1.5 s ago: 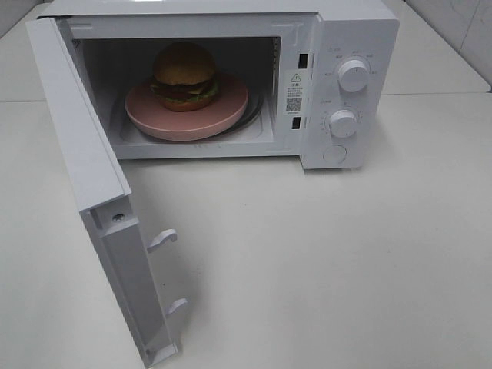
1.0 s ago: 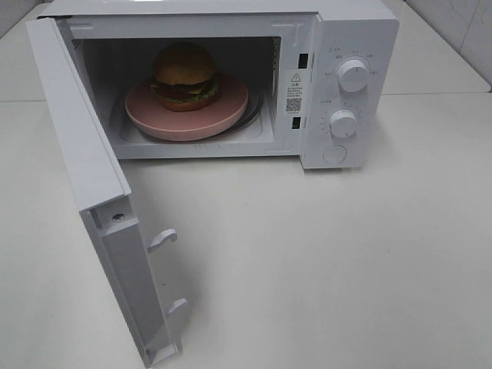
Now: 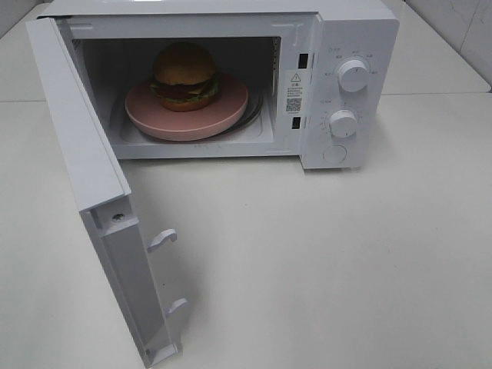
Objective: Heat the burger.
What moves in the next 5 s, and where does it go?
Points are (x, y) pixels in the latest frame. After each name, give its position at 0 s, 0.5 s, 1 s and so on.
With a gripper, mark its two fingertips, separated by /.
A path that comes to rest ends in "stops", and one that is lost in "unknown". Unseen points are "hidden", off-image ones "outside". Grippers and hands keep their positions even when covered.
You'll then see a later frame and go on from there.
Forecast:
white microwave door: (103, 187) (103, 187) (103, 187) (103, 187) (103, 187) (104, 187) (168, 141) (180, 108) (182, 101) (183, 97) (183, 96)
left gripper: outside outside outside outside outside (48, 105)/(51, 114) (98, 101)/(101, 109) (146, 86)/(150, 93) (195, 78)/(200, 84) (238, 75)/(244, 81) (248, 81)/(254, 87)

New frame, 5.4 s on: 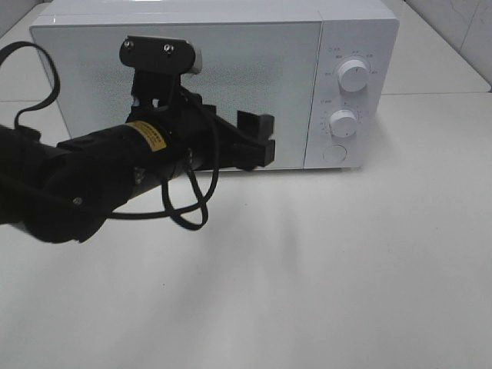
left gripper: (248, 128)/(255, 135) (240, 193)/(243, 201) (81, 196)/(81, 206) outside outside outside outside outside outside outside outside

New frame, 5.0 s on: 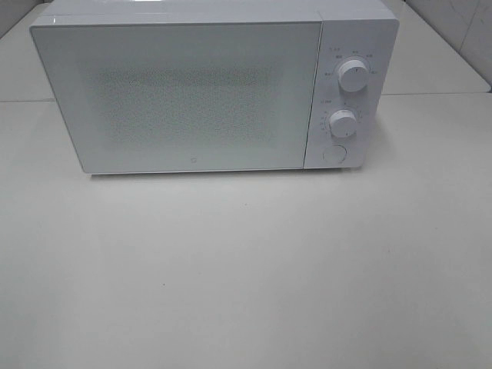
right gripper: outside outside outside outside (464, 46)/(490, 43) (437, 68)/(473, 65) (395, 81)/(435, 81) (349, 110)/(392, 112) (331, 125)/(375, 126) (324, 121)/(369, 121) (323, 115)/(366, 116)

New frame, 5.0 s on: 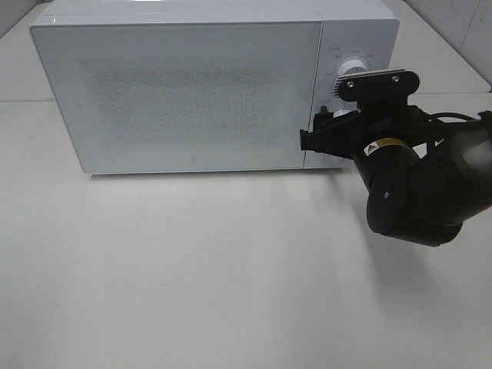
right gripper: (323, 115)/(366, 115) (315, 128)/(358, 127) (314, 129)/(355, 127) (321, 125)/(356, 124) (329, 124)/(355, 124) (333, 129)/(350, 119) (338, 134)/(346, 114) (340, 136)/(344, 111) (326, 138)/(330, 105) (310, 139)/(314, 92) (331, 122)/(319, 71)

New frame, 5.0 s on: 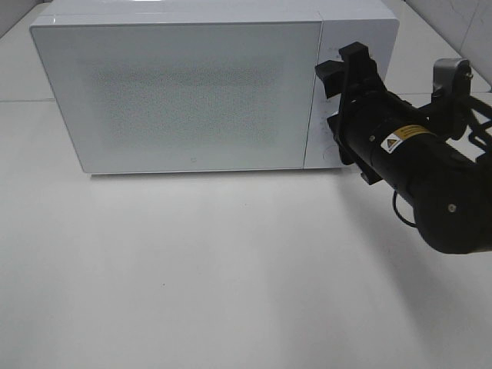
right gripper: (331, 123)/(319, 71) (334, 104)/(321, 81) (329, 124)/(327, 111) (370, 164)/(370, 154) (451, 194)/(447, 181) outside outside outside outside outside outside

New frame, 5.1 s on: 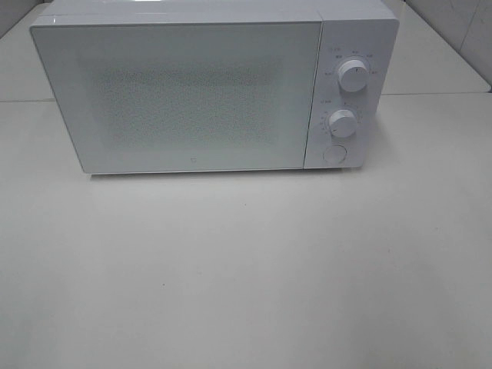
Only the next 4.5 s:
right gripper: outside outside outside outside (405, 189)/(404, 182) (391, 183)/(391, 176) (369, 172)/(368, 166) (346, 161)/(346, 155) (338, 158)/(338, 152) (333, 157)/(333, 152)

